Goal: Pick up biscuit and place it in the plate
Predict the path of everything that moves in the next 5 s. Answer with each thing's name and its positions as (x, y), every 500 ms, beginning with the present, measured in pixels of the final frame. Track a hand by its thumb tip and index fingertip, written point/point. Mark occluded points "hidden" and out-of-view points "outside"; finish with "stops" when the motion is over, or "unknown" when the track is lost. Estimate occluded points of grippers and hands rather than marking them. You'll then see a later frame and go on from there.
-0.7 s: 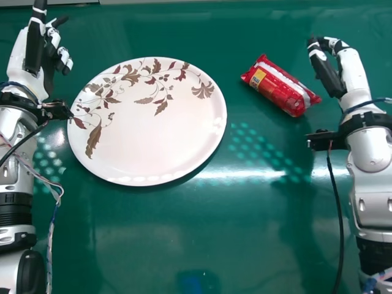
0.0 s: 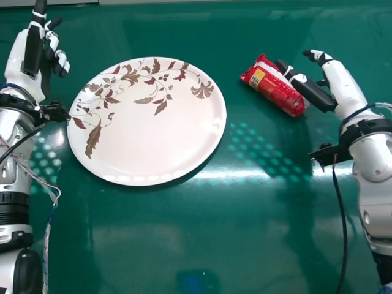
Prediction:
red biscuit packet: (281, 86) (281, 86) (281, 86) (279, 87) (276, 84) (273, 75) (272, 72) (271, 70) (263, 59) (241, 33) (219, 31)
left robot hand: (42, 0)/(61, 20) (42, 0)/(62, 19) (41, 0)/(64, 18) (39, 0)/(65, 16) (33, 0)/(66, 13) (21, 0)/(67, 11) (18, 0)/(67, 12) (17, 0)/(68, 12) (15, 0)/(68, 13) (12, 0)/(66, 12) (11, 0)/(65, 12)
right robot hand: (277, 61)/(303, 53) (265, 77)/(293, 61) (258, 91)/(287, 68) (261, 103)/(291, 76) (263, 108)/(294, 76) (258, 98)/(295, 58) (258, 90)/(292, 54) (259, 84)/(288, 53) (251, 70)/(278, 43) (227, 43)/(256, 18) (204, 42)/(233, 13)

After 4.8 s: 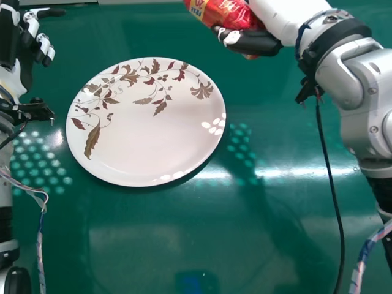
red biscuit packet: (228, 17) (204, 52) (179, 87) (166, 100) (165, 87) (163, 97) (165, 110) stops
left robot hand: (10, 0)/(64, 12) (12, 0)/(67, 12) (13, 0)/(69, 13) (14, 0)/(71, 15) (15, 0)/(73, 16) (17, 0)/(75, 13) (23, 0)/(72, 11) (34, 0)/(65, 4) (46, 2)/(73, 14) (52, 7)/(87, 32) (53, 9)/(91, 37)
right robot hand: (213, 28)/(244, 2) (191, 65)/(217, 30) (170, 102)/(190, 57) (159, 115)/(178, 67) (160, 102)/(181, 58) (156, 110)/(171, 68) (164, 107)/(174, 68) (185, 74)/(203, 37) (227, 41)/(245, 15) (278, 19)/(288, 8) (304, 13)/(308, 8)

